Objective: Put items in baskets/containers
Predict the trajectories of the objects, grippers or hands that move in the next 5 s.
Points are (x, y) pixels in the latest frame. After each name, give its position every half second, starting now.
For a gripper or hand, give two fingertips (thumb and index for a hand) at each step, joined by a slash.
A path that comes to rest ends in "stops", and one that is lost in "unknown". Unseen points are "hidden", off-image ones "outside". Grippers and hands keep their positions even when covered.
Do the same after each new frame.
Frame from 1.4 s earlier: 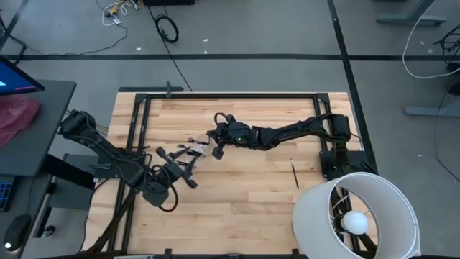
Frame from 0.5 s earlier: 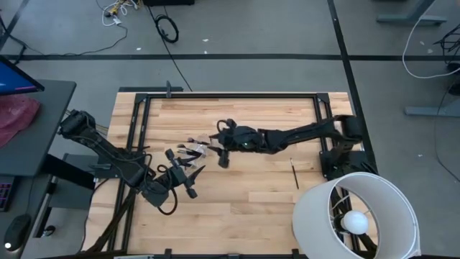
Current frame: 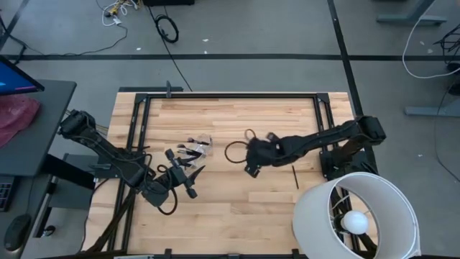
thin black makeup brush: (295, 173) hidden hidden hidden hidden hidden hidden (244, 178) (235, 181) stops
robot's left gripper: (200, 156)/(205, 165) (201, 154)/(206, 163) (205, 152)/(210, 160) (210, 152)/(214, 161) (210, 152)/(214, 161) (209, 153)/(213, 162) (223, 167)/(224, 175) (227, 171)/(228, 179) (224, 175)/(225, 183) (227, 177)/(228, 184) (226, 180)/(227, 183)
robot's right gripper: (248, 156)/(252, 149) (274, 170)/(280, 165) (288, 172)/(295, 168) (287, 171)/(293, 167) (282, 165)/(285, 163) (279, 163)/(279, 163) (261, 165)/(262, 165) (234, 179)/(234, 179) (229, 181)/(229, 181) stops

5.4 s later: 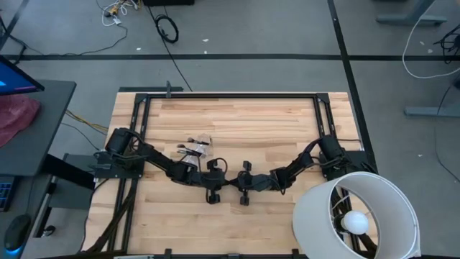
thin black makeup brush: (237, 183) (239, 183) (242, 183) (242, 183) (240, 181) (238, 180) (238, 181) (236, 181) (233, 179) (223, 171) (211, 161)
robot's left gripper: (226, 182)/(226, 183) (225, 183)/(225, 183) (225, 183)/(225, 183) (225, 184)/(225, 184) (226, 178)/(226, 184) (224, 177)/(225, 186) (224, 174)/(225, 183) (226, 180)/(226, 183) (224, 180)/(224, 181) (190, 153)/(190, 153) (179, 146)/(179, 147)
robot's right gripper: (226, 183)/(227, 181) (230, 180)/(231, 175) (241, 189)/(242, 180) (244, 184)/(244, 183) (241, 183)/(241, 182) (237, 180)/(237, 180) (237, 183)/(237, 182) (237, 183)/(237, 182) (237, 184)/(237, 182) (238, 186)/(238, 177) (238, 186)/(238, 177)

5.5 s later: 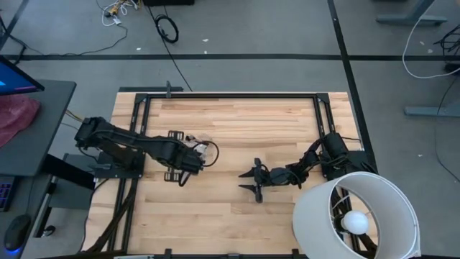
thin black makeup brush: (198, 150) (196, 150) (193, 150) (190, 150) hidden hidden hidden (188, 146) stops
robot's left gripper: (178, 155)/(178, 156) (177, 158)/(176, 158) (173, 162)/(173, 162) (174, 159)/(174, 159) (176, 155)/(176, 156) (176, 144)/(176, 145) (182, 146)/(182, 149) (175, 131)/(177, 140) (172, 140)/(175, 149) (184, 159)/(184, 168) (186, 153)/(186, 162)
robot's right gripper: (238, 186)/(238, 177) (238, 186)/(238, 177) (238, 186)/(238, 177) (238, 186)/(238, 177) (238, 186)/(238, 177) (238, 186)/(238, 177) (235, 187)/(235, 178) (235, 182)/(235, 173) (272, 166)/(271, 156) (278, 166)/(277, 156) (279, 162)/(279, 152)

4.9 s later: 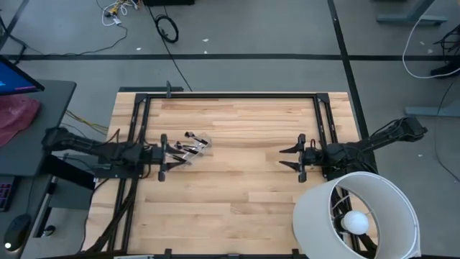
robot's left gripper: (186, 154)/(185, 163) (186, 146)/(186, 154) (185, 146)/(186, 153) (185, 146)/(186, 153) (185, 145)/(186, 153) (180, 140)/(180, 148) (175, 136)/(174, 144) stops

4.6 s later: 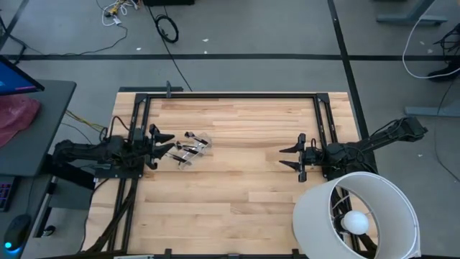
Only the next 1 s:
human hand: outside (1, 257)/(9, 250) (1, 241)/(14, 227)

